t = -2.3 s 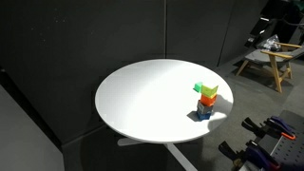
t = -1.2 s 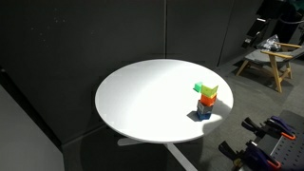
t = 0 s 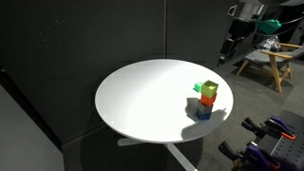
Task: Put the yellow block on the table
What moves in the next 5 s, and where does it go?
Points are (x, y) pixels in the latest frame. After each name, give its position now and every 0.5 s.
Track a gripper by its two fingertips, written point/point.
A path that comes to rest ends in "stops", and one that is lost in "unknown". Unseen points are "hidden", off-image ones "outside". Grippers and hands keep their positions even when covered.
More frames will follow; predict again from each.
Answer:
yellow block: (209, 89) (209, 89) (209, 89) (209, 89) (209, 89) (209, 89) (209, 88) (210, 82) (213, 76) (216, 72) (217, 76)
gripper: (230, 59)/(222, 64) (222, 64)/(214, 70) (217, 72)/(209, 78) (215, 78)/(207, 85) (212, 81)/(204, 88) (212, 84)/(204, 91) (210, 86)/(205, 90) (210, 80)/(205, 84) (215, 74)/(210, 77) (218, 71)/(212, 73) (218, 75)/(213, 77)

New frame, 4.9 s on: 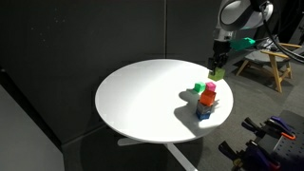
yellow block: (217, 74) (216, 80) (216, 84) (215, 87) (214, 91) (212, 95) hidden hidden hidden hidden hidden
gripper: (218, 73)/(213, 76) (218, 79)/(213, 81) (217, 84)/(213, 87) (217, 86)/(212, 88) (217, 86)/(212, 88) (218, 86)/(212, 89) (218, 85)/(210, 89) (218, 84)/(210, 88) (220, 81)/(212, 86) (226, 79)/(217, 84) (232, 74)/(221, 79)

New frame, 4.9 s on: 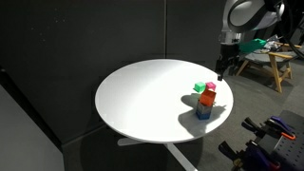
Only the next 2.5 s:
gripper: (231, 76)/(220, 81) (236, 71)/(224, 75) (240, 67)/(228, 72) (243, 65)/(232, 70) (248, 63)/(236, 69) (248, 63)/(237, 69)

